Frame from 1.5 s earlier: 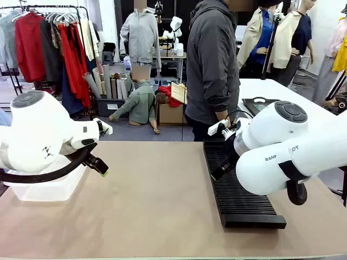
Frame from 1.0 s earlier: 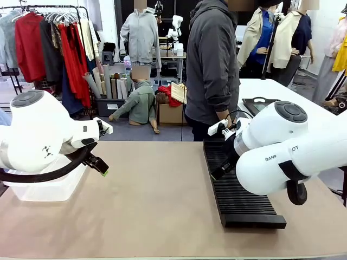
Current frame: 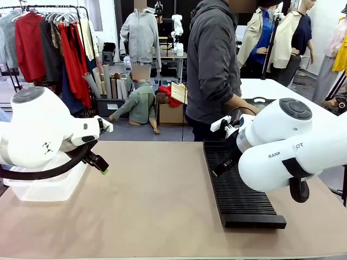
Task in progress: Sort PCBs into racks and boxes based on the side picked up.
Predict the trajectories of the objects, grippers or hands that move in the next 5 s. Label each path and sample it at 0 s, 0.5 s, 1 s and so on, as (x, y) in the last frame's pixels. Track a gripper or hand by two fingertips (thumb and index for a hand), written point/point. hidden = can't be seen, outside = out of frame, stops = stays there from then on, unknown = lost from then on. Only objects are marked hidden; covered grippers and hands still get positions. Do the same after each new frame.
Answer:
black tray: (268, 110) (267, 108) (266, 106) (254, 103) (234, 106) (196, 112) (169, 120) (169, 122) (172, 125) (166, 127) (163, 127)
green circuit board: hidden hidden hidden (245, 107) (218, 109) (173, 113) (147, 121) (149, 120) (157, 119) (152, 122) (149, 125)
green circuit board: (263, 107) hidden hidden (243, 99) (232, 103) (202, 110) (179, 119) (181, 122) (183, 123) (177, 124) (174, 124)
hand on the left: (262, 113)/(264, 118) (266, 109)/(267, 115) (269, 106)/(270, 112) (251, 107)/(250, 112) (210, 108)/(208, 112) (162, 109)/(157, 114) (153, 114)/(135, 119) (154, 118)/(138, 117) (159, 110)/(150, 113) (153, 114)/(146, 115) (150, 115)/(142, 117)
hand on the right: outside outside (257, 91)/(260, 94) (255, 90)/(255, 94) (251, 95)/(248, 99) (229, 105)/(227, 112) (207, 115)/(204, 122) (209, 119)/(207, 127) (212, 121)/(209, 129) (205, 121)/(203, 129) (203, 121)/(201, 128)
robot's left gripper: (105, 172)/(88, 162) (106, 159)/(90, 150) (97, 130)/(90, 133) (59, 110)/(59, 124) (31, 102)/(36, 122) stops
robot's right gripper: (232, 160)/(215, 172) (239, 152)/(221, 162) (244, 131)/(231, 132) (270, 124)/(274, 115) (286, 125)/(301, 113) stops

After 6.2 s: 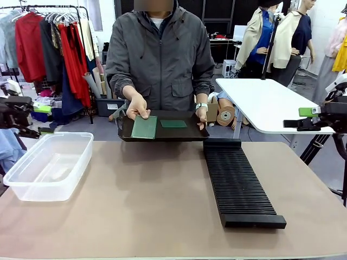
green circuit board: (144, 127) (146, 128) (143, 131) (142, 133) (141, 135) stops
hand on the left: (146, 117)/(138, 118) (148, 119)/(138, 120) (146, 121)/(136, 122) (144, 123)/(135, 124) (143, 126)/(135, 125) (143, 127)/(134, 127) (142, 127)/(134, 126) (142, 126)/(133, 126) (138, 121)/(132, 123) (132, 117)/(130, 121) (125, 121)/(119, 124)
robot's left gripper: (52, 112)/(57, 132) (81, 129)/(85, 148) (104, 125)/(106, 143) (121, 123)/(120, 140) (133, 125)/(133, 142) (138, 125)/(137, 141) (141, 129)/(140, 139) (142, 133)/(141, 135) stops

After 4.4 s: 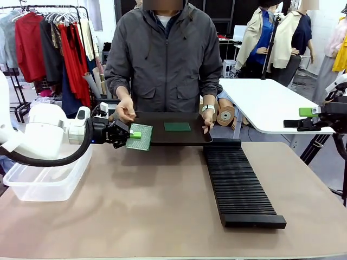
green circuit board: (139, 137) (139, 137) (139, 137) (137, 134) (124, 127) (100, 121) (75, 121) (57, 132) (56, 149) (60, 160) (64, 165)
hand on the left: (134, 116)/(132, 120) (127, 120)/(121, 123) (122, 121)/(114, 124) (122, 120)/(115, 123) (124, 120)/(117, 124) (126, 121)/(120, 124) (128, 121)/(121, 123) (129, 119)/(122, 123) (129, 119)/(122, 123) (127, 119)/(121, 123) (125, 119)/(120, 123)
hand on the right: (208, 124)/(205, 133) (207, 123)/(204, 131) (206, 122)/(204, 130) (206, 120)/(204, 128) (207, 121)/(205, 129) (209, 122)/(207, 130) (211, 122)/(209, 130) (212, 122)/(209, 131) (212, 122)/(209, 131) (210, 122)/(208, 131) (198, 120)/(203, 129)
robot's left gripper: (141, 135)/(141, 137) (141, 135)/(141, 137) (141, 135)/(141, 137) (139, 134)/(139, 135) (132, 121)/(132, 123) (106, 118)/(105, 119) (77, 119)/(76, 119) (58, 132)/(56, 132) (60, 149)/(58, 149) (63, 160)/(61, 161) (68, 164)/(66, 164)

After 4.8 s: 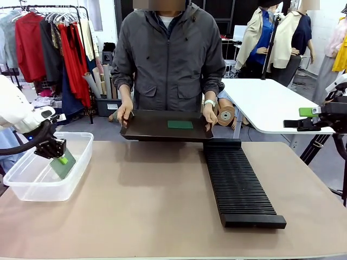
green circuit board: (63, 164) (64, 167) (65, 171) (64, 174) stops
green circuit board: (180, 125) (178, 125) (177, 124) (178, 122) (181, 119) (180, 121) (180, 119) (177, 118) (172, 118) (166, 118) (164, 125)
hand on the left: (126, 119)/(120, 123) (124, 119)/(119, 123) (123, 119)/(118, 122) (123, 119)/(118, 121) (124, 119)/(118, 122) (125, 122)/(120, 125) (127, 123)/(122, 126) (126, 124)/(122, 127) (124, 125)/(119, 128) (121, 126)/(117, 129) (120, 127)/(116, 129)
hand on the right: (209, 121)/(208, 130) (180, 118)/(196, 127) (169, 117)/(191, 125) (171, 117)/(191, 123) (178, 116)/(192, 119) (181, 116)/(189, 118) (182, 114)/(188, 117) (178, 113)/(183, 115) (172, 111)/(178, 114) (165, 110)/(172, 114) (163, 116)/(170, 119)
robot's left gripper: (66, 163)/(64, 163) (72, 161)/(65, 164) (73, 151)/(56, 155) (68, 143)/(48, 146) (68, 144)/(48, 146) (68, 144)/(48, 146) (76, 130)/(60, 139) (68, 104)/(63, 124) (68, 99)/(66, 120) stops

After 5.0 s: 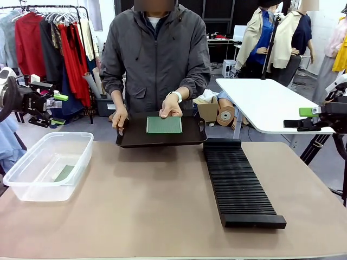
green circuit board: (164, 125) (166, 122) stops
hand on the right: (163, 116)/(170, 119) (164, 114)/(171, 117) (164, 112)/(171, 115) stops
robot's right gripper: (285, 124)/(299, 113) (266, 129)/(279, 117) (231, 133)/(240, 120) (211, 133)/(219, 120) (194, 129)/(201, 116) (187, 126)/(190, 112) (181, 126)/(182, 112) (177, 124)/(178, 110) (174, 122)/(174, 113) (173, 119)/(173, 117) (172, 119)/(172, 119)

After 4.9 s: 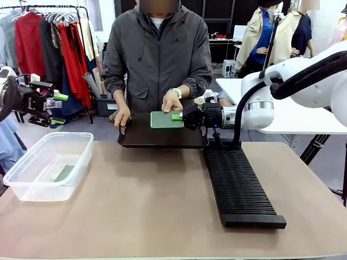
green circuit board: (167, 120) (167, 120) (168, 120) (168, 120) (168, 120) (168, 120) (168, 120) (168, 120) (169, 120) (178, 118) (203, 115)
hand on the right: (165, 111)/(172, 114) (166, 112)/(173, 114) (166, 112)/(173, 114) (165, 111)/(173, 113) (184, 110)/(188, 115) (201, 120)/(201, 128) (203, 124)/(202, 133) (203, 123)/(201, 132) stops
robot's right gripper: (173, 119)/(173, 119) (173, 120)/(173, 119) (173, 120)/(173, 119) (173, 120)/(173, 119) (173, 120)/(173, 119) (173, 120)/(173, 119) (173, 120)/(173, 119) (173, 120)/(173, 119) (173, 120)/(173, 119) (183, 116)/(183, 116) (209, 114)/(209, 114)

